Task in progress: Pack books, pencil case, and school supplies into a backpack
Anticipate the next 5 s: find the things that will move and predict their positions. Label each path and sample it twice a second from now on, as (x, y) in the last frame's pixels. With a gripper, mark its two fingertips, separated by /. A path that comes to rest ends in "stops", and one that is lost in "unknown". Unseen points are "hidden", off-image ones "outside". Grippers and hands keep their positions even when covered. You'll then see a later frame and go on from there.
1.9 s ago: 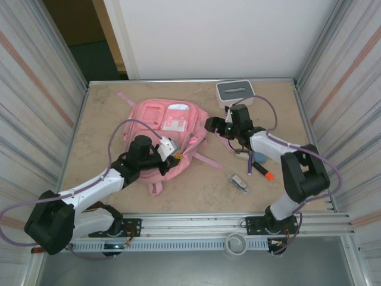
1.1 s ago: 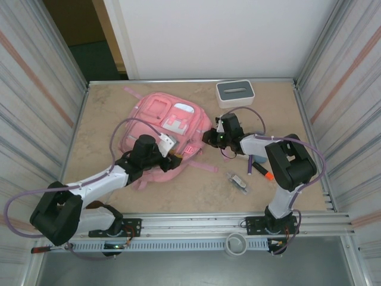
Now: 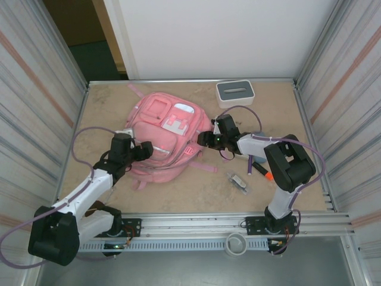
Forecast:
pink backpack: (167, 136) (167, 136) (167, 135) (164, 130) (168, 126) stops
robot's left gripper: (134, 147)/(150, 144) (135, 150)/(151, 146) (141, 142)/(156, 139) (139, 122)/(154, 119) (142, 112)/(157, 110) (164, 148)/(178, 152) (172, 147)/(180, 150) (171, 149)/(177, 151) (172, 150)/(176, 151) (172, 151)/(176, 153) (175, 151)/(176, 151)
robot's right gripper: (198, 138)/(206, 140) (196, 140)/(202, 141) (198, 144)/(199, 144) (178, 158)/(183, 158) (196, 137)/(207, 137) (206, 135)/(217, 136) (208, 137)/(219, 139) stops

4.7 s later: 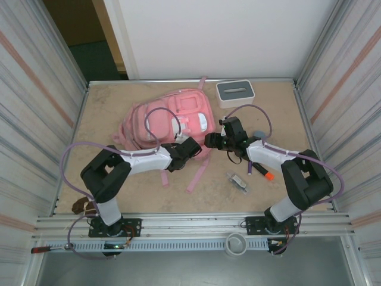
robot's left gripper: (173, 151)/(176, 153) (175, 150)/(176, 151) (176, 151)/(177, 151) (169, 152)/(170, 153) (158, 154)/(159, 154) (172, 156)/(172, 156) (172, 156)/(173, 156) (165, 154)/(166, 154) (169, 155)/(169, 156) (177, 156)/(177, 156) (176, 155)/(176, 155)
robot's right gripper: (207, 137)/(218, 139) (208, 138)/(220, 140) (207, 143)/(216, 144) (211, 142)/(211, 142) (212, 139)/(212, 139) (212, 125)/(218, 126) (196, 146)/(207, 148) (204, 142)/(204, 142) (203, 129)/(203, 129) (198, 140)/(208, 144) (190, 147)/(193, 148)

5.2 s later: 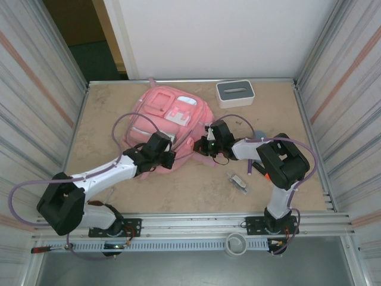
robot's left gripper: (172, 154)/(173, 155) (167, 153)/(167, 153) (156, 151)/(157, 151) (164, 155)/(164, 155) (175, 154)/(175, 155) (174, 154)/(174, 155) (157, 155)/(157, 155) (173, 157)/(174, 157) (182, 155)/(183, 155) (181, 154)/(181, 155) (167, 154)/(168, 154)
robot's right gripper: (193, 146)/(193, 146) (195, 140)/(195, 140) (199, 138)/(199, 138) (198, 133)/(198, 133) (203, 129)/(213, 132) (191, 147)/(196, 149) (201, 140)/(201, 140) (198, 124)/(202, 126) (196, 147)/(209, 149) (199, 145)/(200, 146) (201, 139)/(202, 139)

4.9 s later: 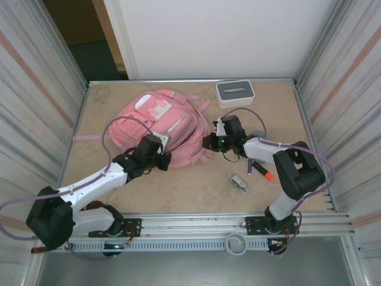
robot's left gripper: (170, 154)/(170, 155) (175, 154)/(175, 154) (180, 153)/(181, 153) (173, 155)/(173, 155) (150, 150)/(150, 150) (141, 145)/(152, 145) (174, 134)/(188, 142) (176, 132)/(185, 137) (178, 135)/(185, 139) (176, 127)/(177, 127) (174, 127)/(175, 127)
robot's right gripper: (202, 141)/(203, 141) (204, 132)/(204, 132) (204, 138)/(215, 141) (203, 139)/(204, 140) (206, 138)/(207, 138) (200, 142)/(201, 143) (196, 147)/(201, 148) (202, 145)/(209, 147) (212, 140)/(221, 141) (235, 134)/(253, 138) (252, 138)/(270, 145)

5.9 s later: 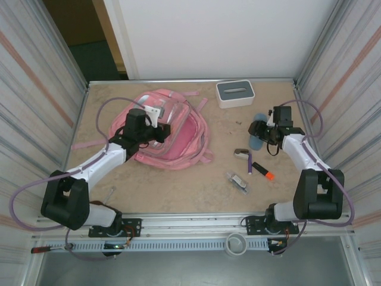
blue oblong case: (258, 132) (222, 133) hidden hidden hidden hidden hidden (163, 126) stops
clear stationery packet: (238, 183) (238, 183) (238, 183) (238, 183) (238, 183) (238, 183) (238, 183) (238, 183) (238, 183) (235, 185) (229, 188)
robot's left gripper: (171, 126)/(172, 126) (169, 121)/(169, 121) (169, 114)/(170, 114) (168, 114)/(169, 114) (169, 113)/(169, 114) (169, 113)/(169, 113) (169, 114)/(169, 114) (162, 113)/(162, 113) stops
robot's right gripper: (253, 127)/(263, 132) (219, 129)/(229, 132) (184, 129)/(193, 131) (166, 126)/(176, 130) (164, 128)/(172, 132) (160, 133)/(164, 135) (158, 131)/(162, 133) (184, 132)/(194, 134) (219, 161)/(241, 160) (221, 177)/(242, 174) (221, 180)/(230, 179)

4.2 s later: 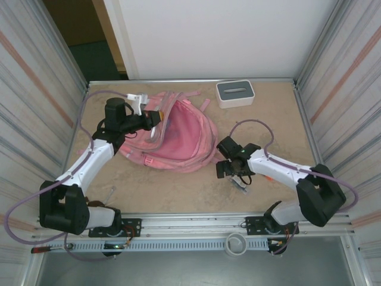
clear stationery packet: (238, 183) (232, 186) (225, 182) (206, 154) (173, 132) hidden hidden hidden hidden hidden hidden
robot's left gripper: (162, 113)/(163, 113) (163, 114)/(164, 114) (164, 114)/(164, 114) (164, 114)/(164, 114) (163, 114)/(164, 114) (163, 114)/(164, 114) (163, 115)/(164, 115) (180, 125)/(184, 126) (136, 123)/(148, 121) (144, 141)/(154, 139) (164, 144)/(175, 149)
robot's right gripper: (222, 170)/(243, 168) (221, 178)/(238, 176) (220, 180)/(229, 179) (199, 135)/(207, 136) (170, 122)/(180, 126) (169, 134)/(174, 135) (165, 130)/(171, 131) (206, 125)/(218, 128) (199, 138)/(212, 138) (205, 125)/(211, 126) (201, 115)/(211, 116)

